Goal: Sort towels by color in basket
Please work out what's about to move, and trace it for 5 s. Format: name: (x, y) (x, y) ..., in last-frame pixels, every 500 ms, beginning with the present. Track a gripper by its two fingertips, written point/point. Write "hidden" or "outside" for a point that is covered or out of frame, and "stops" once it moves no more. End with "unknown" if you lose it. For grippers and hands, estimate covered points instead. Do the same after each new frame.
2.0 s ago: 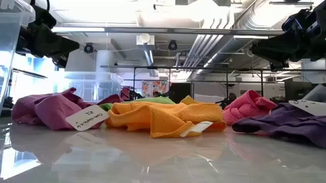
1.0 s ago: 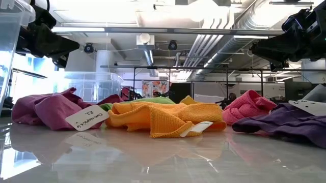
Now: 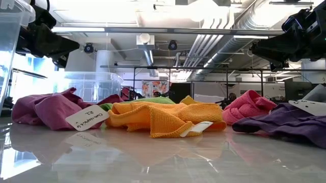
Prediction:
light green towel: (140, 107) (140, 107) (140, 107) (140, 107) (139, 106) (137, 102) (144, 72) hidden hidden hidden hidden
robot's left gripper: (79, 46)/(79, 46) outside (102, 26)/(100, 24) (138, 52)/(139, 49) (150, 104)/(153, 108) (153, 114)/(153, 115) (157, 38)/(157, 37) outside outside outside outside

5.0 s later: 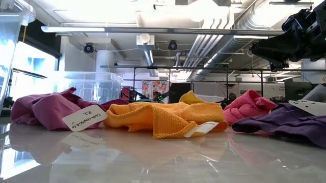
magenta cloth with tag: (63, 110) (63, 110) (63, 110) (63, 110) (63, 110) (63, 110) (63, 110) (62, 111) (61, 112) (77, 101) (100, 80)
robot's left gripper: outside outside (105, 32)/(108, 31) (112, 41)/(117, 39) (124, 54)/(129, 54) (122, 73)/(131, 74) (106, 84)/(111, 86) (72, 92)/(75, 98) (56, 122)/(55, 125) (93, 95)/(93, 95) (130, 24)/(130, 24)

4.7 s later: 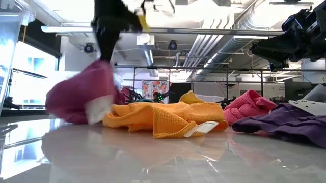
magenta cloth with tag: (86, 96) (110, 69) (134, 42) (113, 21) (96, 46) (105, 53) (82, 62) (77, 76) (76, 85) stops
robot's left gripper: (108, 63)/(108, 63) (133, 9)/(133, 9) outside outside (104, 10)/(104, 10) (107, 8)/(107, 8) (89, 17)/(89, 17) (97, 44)/(101, 46) (97, 40)/(100, 40) (77, 57)/(82, 58) (78, 62)/(79, 62)

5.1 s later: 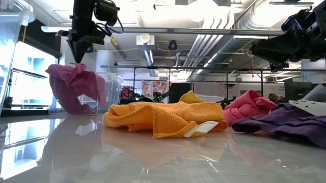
magenta cloth with tag: (76, 86) (76, 86) (76, 86) (76, 87) (84, 88) (89, 89) (83, 94) stops
robot's left gripper: (78, 63)/(78, 63) (75, 62)/(80, 63) (78, 64)/(83, 65) (76, 70)/(81, 70) (86, 50)/(86, 50) (104, 63)/(105, 63) (80, 71)/(86, 73) (101, 52)/(107, 51) (155, 23)/(160, 17) (181, 66)/(188, 62) (171, 119)/(176, 123)

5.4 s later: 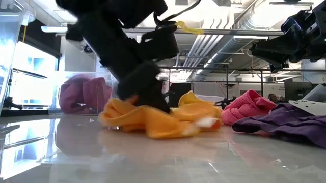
orange towel: (160, 118) (146, 52) (107, 3) (40, 4) hidden hidden hidden hidden hidden hidden hidden
robot's left gripper: (170, 123)/(170, 124) outside outside outside outside outside outside outside outside outside outside

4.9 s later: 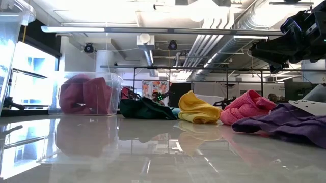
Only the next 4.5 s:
magenta cloth with tag: (85, 95) (85, 95) (85, 95) (85, 95) (85, 95) (85, 95) (85, 96) (84, 100) stops
dark green cloth: (146, 109) (146, 109) (145, 110) (142, 111) (133, 67) (116, 40) (89, 59) (83, 74) (85, 77) (87, 84)
robot's left gripper: outside (176, 50)/(177, 50) (155, 104)/(162, 105) (150, 118)/(154, 120) (161, 55)/(162, 55) (126, 26)/(126, 26) (101, 57)/(101, 57) (96, 76)/(98, 78) (91, 60)/(95, 61) (85, 79)/(85, 80)

